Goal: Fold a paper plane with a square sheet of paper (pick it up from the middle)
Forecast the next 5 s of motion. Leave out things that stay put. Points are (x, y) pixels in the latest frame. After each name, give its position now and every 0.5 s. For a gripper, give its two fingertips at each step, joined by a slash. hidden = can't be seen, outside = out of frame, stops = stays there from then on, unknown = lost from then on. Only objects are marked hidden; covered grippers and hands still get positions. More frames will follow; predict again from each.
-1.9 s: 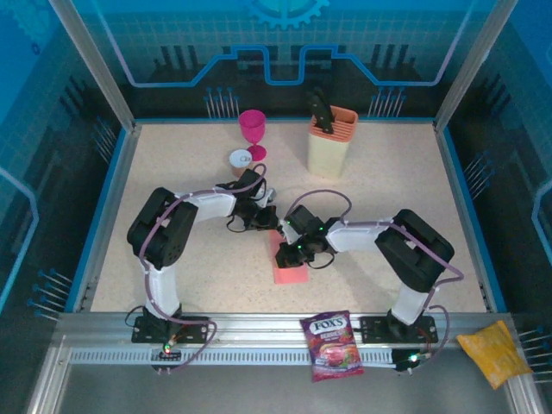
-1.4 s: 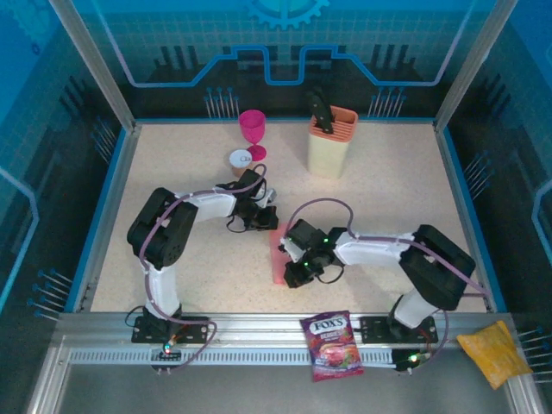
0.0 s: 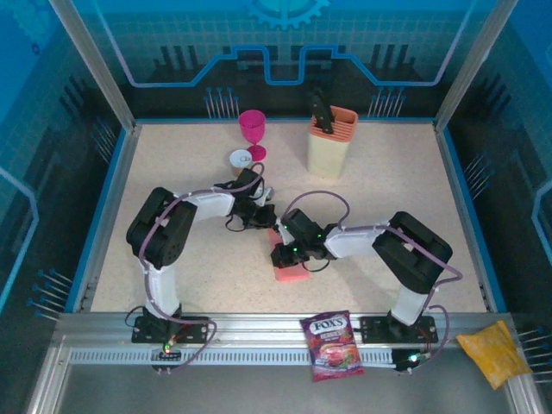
robot's left gripper: (274, 227)/(274, 227) (274, 228)/(275, 228) (274, 230)/(275, 230) (275, 232)/(276, 232) (275, 232)/(276, 232) (275, 232)/(276, 232) (275, 229)/(276, 228) (270, 238)/(270, 238) (278, 245)/(278, 245) (279, 249)/(280, 248) (279, 240)/(280, 239)
robot's right gripper: (274, 263)/(274, 263) (273, 267)/(273, 267) (277, 276)/(277, 276) (280, 287)/(280, 287) (295, 297)/(295, 296) (281, 275)/(282, 275) stops

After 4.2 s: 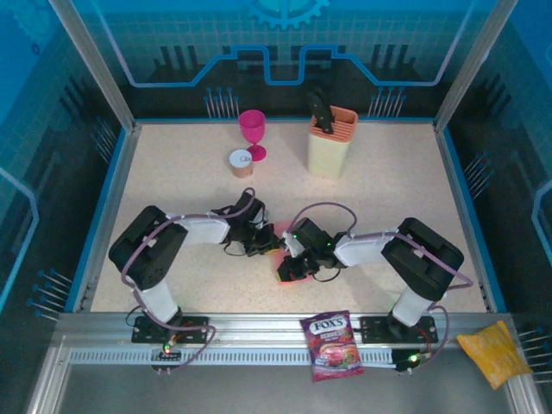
robot's left gripper: (278, 250)/(278, 249) (280, 247)/(281, 246) (278, 231)/(278, 231) (276, 220)/(276, 220) (264, 207)/(265, 207) (270, 219)/(270, 219) (286, 227)/(286, 226) (284, 231)/(285, 230) stops
robot's right gripper: (280, 279)/(280, 279) (280, 279)/(280, 279) (280, 278)/(280, 278) (279, 278)/(279, 278) (278, 277)/(279, 277) (279, 246)/(279, 246) (310, 245)/(323, 247) (305, 259)/(318, 261) (302, 260)/(311, 262) (299, 261)/(311, 263) (296, 262)/(306, 264)

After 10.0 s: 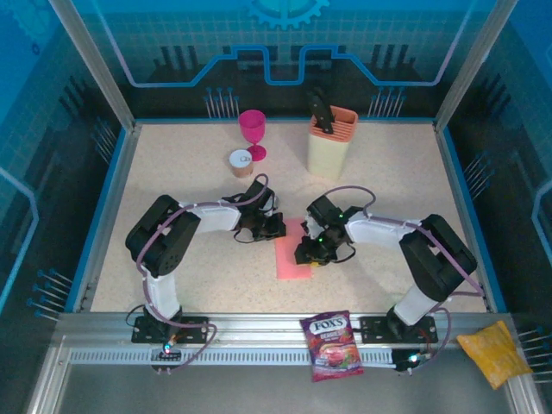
robot's left gripper: (284, 236)/(284, 236) (284, 236)/(284, 236) (283, 236)/(284, 236) (284, 236)/(284, 236) (274, 233)/(285, 232) (279, 264)/(293, 271) (285, 265)/(300, 275) (287, 263)/(295, 269) (290, 255)/(303, 263) (288, 256)/(303, 267) (291, 259)/(304, 269)
robot's right gripper: (298, 264)/(306, 265) (296, 264)/(304, 265) (297, 256)/(305, 257) (295, 251)/(299, 252) stops

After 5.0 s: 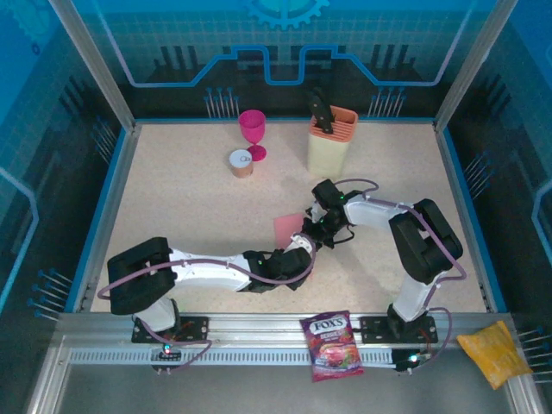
robot's left gripper: (291, 259)/(303, 269) (301, 265)/(301, 265) (301, 262)/(302, 262) (299, 266)/(299, 267) (297, 266)/(297, 267) (290, 262)/(291, 262) (283, 260)/(283, 260) stops
robot's right gripper: (298, 251)/(298, 251) (299, 252)/(299, 252) (304, 237)/(312, 241) (305, 232)/(305, 232) (296, 242)/(296, 242) stops

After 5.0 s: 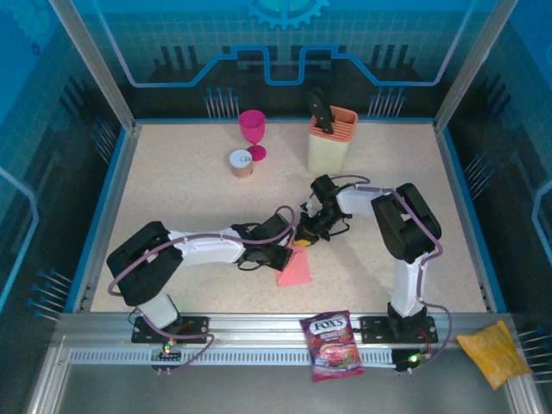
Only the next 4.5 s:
robot's left gripper: (283, 260)/(284, 260) (281, 261)/(282, 262) (281, 262)/(282, 262) (281, 262)/(281, 262) (279, 260)/(283, 261) (280, 244)/(286, 245) (291, 271)/(292, 271) (289, 275)/(290, 275) (285, 270)/(286, 270) (277, 277)/(277, 278)
robot's right gripper: (295, 245)/(295, 245) (289, 224)/(289, 224) (296, 257)/(296, 257) (294, 258)/(294, 258) stops

